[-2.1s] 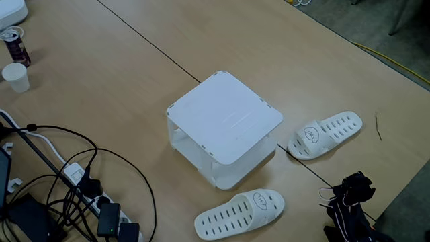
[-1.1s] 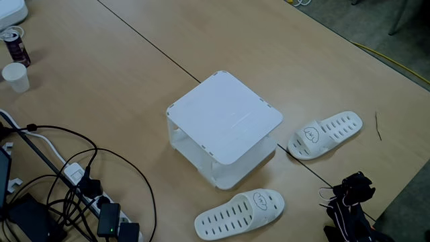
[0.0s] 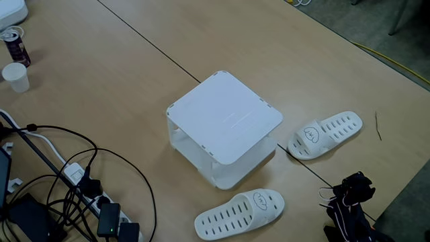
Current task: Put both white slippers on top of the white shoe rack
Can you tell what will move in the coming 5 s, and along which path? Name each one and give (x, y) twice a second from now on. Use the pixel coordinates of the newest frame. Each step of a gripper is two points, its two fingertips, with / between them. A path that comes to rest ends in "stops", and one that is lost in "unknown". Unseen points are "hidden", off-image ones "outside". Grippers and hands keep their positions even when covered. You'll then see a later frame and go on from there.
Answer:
gripper: (373, 184)/(372, 182) (373, 184)/(372, 182) (370, 151)/(369, 150) (357, 111)/(352, 109) (331, 96)/(328, 100) (317, 127)/(315, 132) (295, 146)/(294, 151) (272, 166)/(271, 173) (266, 179)/(268, 187) (259, 199)/(261, 205) (252, 200)/(254, 207)

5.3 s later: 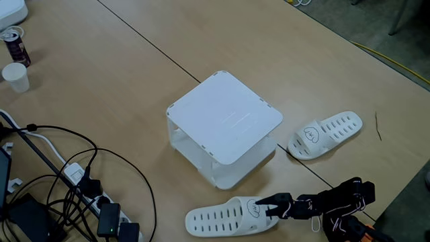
white slipper with dog drawing: (233, 218) (234, 218) (233, 218) (231, 216) (223, 226) (210, 212) (208, 157) (222, 120) (209, 125) (204, 124) (208, 118)
gripper: (255, 202)/(257, 209) (257, 205)/(260, 212) (254, 204)/(257, 210) (255, 203)/(255, 204) (245, 210)/(245, 211) (240, 195)/(240, 196) (242, 151)/(242, 151) (256, 120)/(255, 121) (238, 122)/(238, 123) (232, 125)/(231, 126) (240, 116)/(239, 117)

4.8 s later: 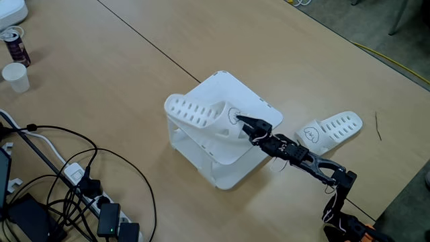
white slipper with dog drawing: (208, 118) (210, 115) (212, 113) (210, 118) (210, 121) (210, 124) (211, 125) (211, 126) (210, 125) (209, 128) (207, 130)
gripper: (239, 116)/(239, 117) (240, 115)/(240, 115) (243, 112)/(243, 113) (240, 114)/(238, 119) (240, 115)/(238, 119) (240, 115)/(237, 121) (241, 118)/(239, 124) (242, 117)/(241, 123) (243, 115)/(240, 121) (240, 117)/(238, 123) (234, 123)/(232, 129)

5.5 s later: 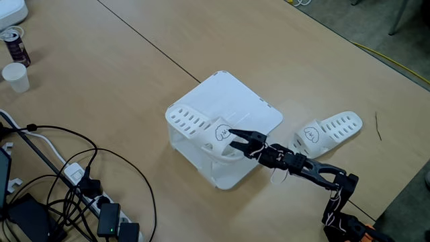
gripper: (230, 130)/(228, 136) (231, 134)/(229, 140) (234, 133)/(232, 140) (259, 118)/(256, 123) (302, 111)/(298, 117) (321, 117)/(318, 123) (301, 133)/(299, 139) (297, 136)/(296, 143) (305, 134)/(303, 140) (309, 132)/(306, 138) (299, 134)/(298, 141)

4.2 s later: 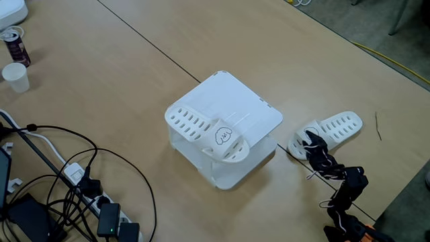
white slipper with dog drawing: (325, 135) (325, 135) (327, 135) (329, 134) (334, 133) (339, 131) stops
gripper: (309, 131)/(307, 138) (303, 133)/(301, 139) (298, 133)/(297, 140) (313, 132)/(310, 138) (331, 135)/(328, 141) (343, 135)/(339, 140) (327, 134)/(324, 140) (325, 133)/(322, 139) (333, 132)/(330, 138) (334, 132)/(331, 138) (335, 133)/(334, 134)

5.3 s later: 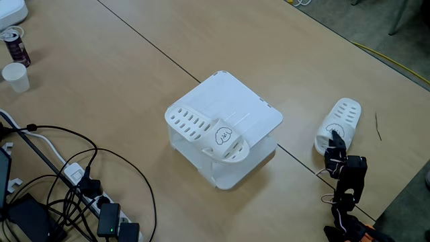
white slipper with dog drawing: (338, 128) (342, 103) (321, 96) (295, 94) (268, 91) (254, 96) (243, 103) (241, 105) (242, 105) stops
gripper: (336, 132)/(335, 132) (344, 111)/(343, 111) (324, 96)/(323, 96) (305, 86)/(304, 87) (276, 95)/(275, 95) (256, 105)/(256, 106) (253, 110)/(253, 111) (259, 108)/(259, 110) (260, 108)/(259, 110) (265, 106)/(264, 109) (269, 104)/(267, 108)

